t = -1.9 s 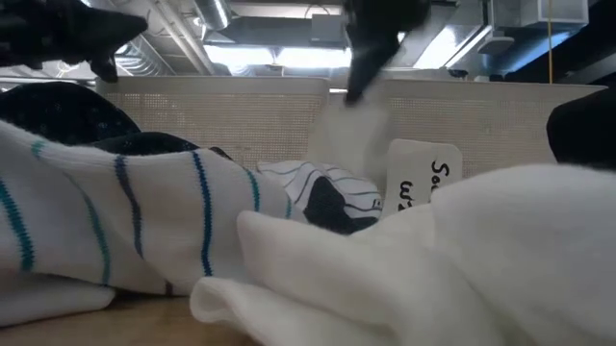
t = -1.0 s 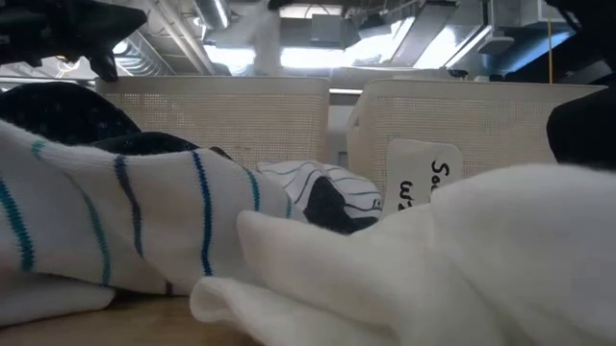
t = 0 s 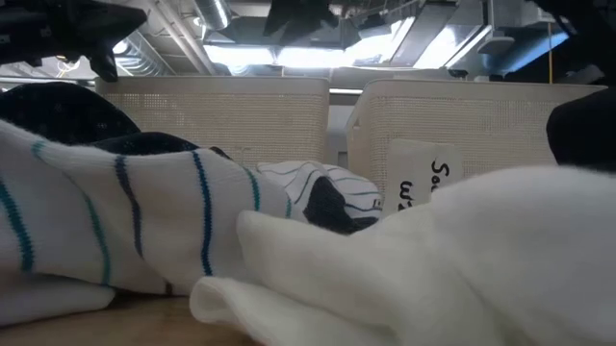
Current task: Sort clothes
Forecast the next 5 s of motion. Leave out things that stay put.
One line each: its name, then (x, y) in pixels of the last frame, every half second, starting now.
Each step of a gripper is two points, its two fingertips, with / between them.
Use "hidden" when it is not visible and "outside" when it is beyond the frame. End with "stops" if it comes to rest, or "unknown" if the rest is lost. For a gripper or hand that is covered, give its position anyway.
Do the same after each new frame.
long white sock with tag: (443, 267) (443, 267) (443, 266) (445, 264) (439, 266) (431, 252) (430, 215) (439, 208) (441, 214) (443, 219) (429, 198)
striped white sock with dark toe: (323, 197) (323, 197) (323, 197) (323, 197) (322, 197) (320, 183) (341, 142) (379, 130) (396, 148) (413, 166) (422, 176)
robot's left gripper: (140, 14)/(140, 13) (146, 16)/(146, 16) (161, 27)/(161, 27) (161, 28)/(161, 28) (161, 29)/(161, 29) (161, 30)/(161, 30) stops
robot's right gripper: (258, 16)/(272, 25) outside/(314, 14) (392, 72)/(365, 110) (404, 172)/(376, 186) (413, 289)/(386, 268) (398, 225)/(396, 224) (383, 87)/(379, 91) (421, 154)/(409, 144) (359, 136)/(353, 118) (354, 172)/(351, 160) (351, 119)/(351, 119)

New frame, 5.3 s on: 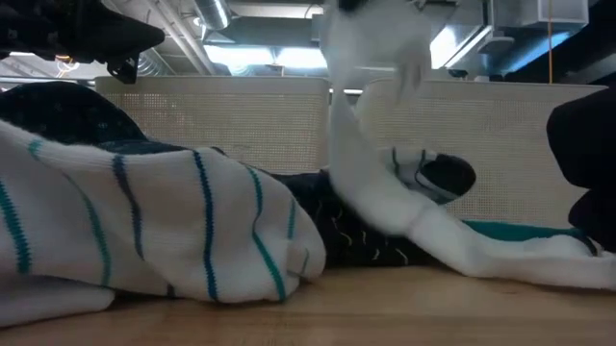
long white sock with tag: (404, 160) (326, 84) (276, 55) (267, 48) (289, 46) hidden hidden hidden hidden hidden hidden
striped white sock with dark toe: (420, 176) (421, 194) (420, 195) (420, 195) (420, 195) (420, 195) (420, 195) (420, 195) (420, 195) (420, 195) (417, 188)
robot's right gripper: (332, 11)/(332, 12) outside outside outside (271, 9)/(271, 10) (257, 60)/(260, 59) (253, 32)/(267, 34) outside (363, 6)/(360, 14) (368, 150)/(368, 135) (362, 185)/(366, 164)

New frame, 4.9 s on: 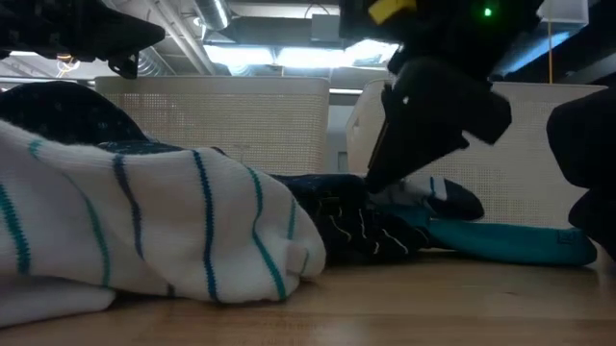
striped white sock with dark toe: (422, 197) (400, 151) (379, 105) (352, 75) (317, 69) (281, 63) hidden hidden hidden hidden hidden
robot's right gripper: (358, 178)/(362, 159) (363, 180)/(364, 174) (362, 132)/(362, 132) (317, 2)/(317, 2) (288, 9)/(289, 9) (268, 23)/(269, 23) (263, 61)/(265, 62) (256, 52)/(273, 61) outside outside (346, 39)/(335, 78)

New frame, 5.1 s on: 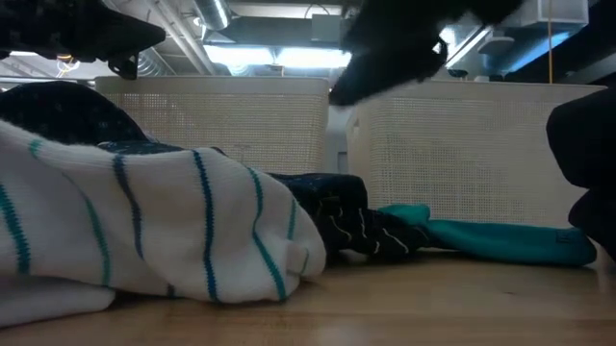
white sock with blue and teal stripes: (144, 224) (147, 224) (149, 223) (152, 189) (154, 21) hidden (243, 40) hidden hidden hidden hidden
robot's right gripper: (338, 86)/(327, 112) (276, 161)/(272, 169) (261, 229)/(263, 222) (266, 221)/(267, 220) (243, 11)/(244, 12) outside (261, 19)/(262, 19) (275, 57)/(279, 58) (273, 54)/(286, 59) (306, 1)/(316, 14) (394, 63)/(389, 70)

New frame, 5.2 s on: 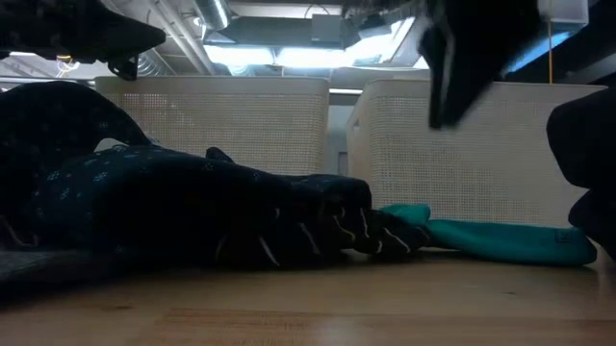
navy patterned shirt: (135, 185) (135, 185) (135, 185) (136, 185) (141, 188) (165, 174) (196, 158) (190, 171) (184, 185) (189, 193) (201, 198)
black sock with thin stripes: (320, 236) (320, 236) (320, 236) (323, 237) (339, 238) (345, 237) (344, 235) (346, 237) (348, 238) (348, 239) (353, 238)
teal sock: (491, 237) (491, 237) (491, 237) (493, 237) (501, 238) (506, 239) (506, 239) (506, 239) (506, 239) (506, 240) (511, 240)
robot's right gripper: (423, 127)/(416, 125) (427, 192)/(420, 183) (300, 128)/(303, 131) (237, 177)/(242, 172) (246, 207)/(248, 202) (265, 133)/(265, 133) (278, 46)/(279, 47) (228, 102)/(243, 114) (229, 178)/(244, 187) (195, 157)/(220, 166) (216, 214)/(239, 203)

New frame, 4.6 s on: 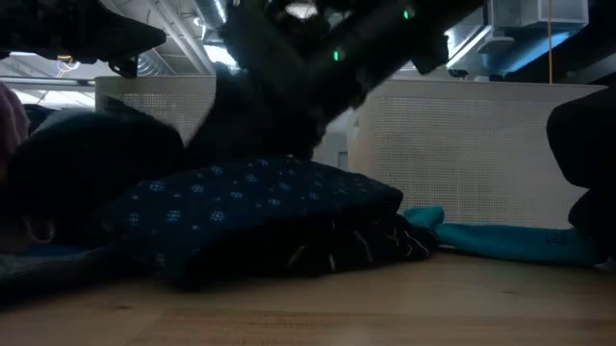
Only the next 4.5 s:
navy patterned shirt: (191, 194) (204, 199) (223, 172) (246, 129) (296, 89) (364, 59) (412, 43) (433, 50) (425, 83) (417, 116)
black sock with thin stripes: (348, 239) (354, 237) (362, 236) stops
teal sock: (505, 240) (512, 240) (518, 241) stops
robot's right gripper: (191, 173)/(217, 178) (225, 219)/(242, 210) (248, 187)/(249, 186) (265, 37)/(266, 37) outside outside outside outside (420, 31)/(421, 30) (422, 92)/(423, 92)

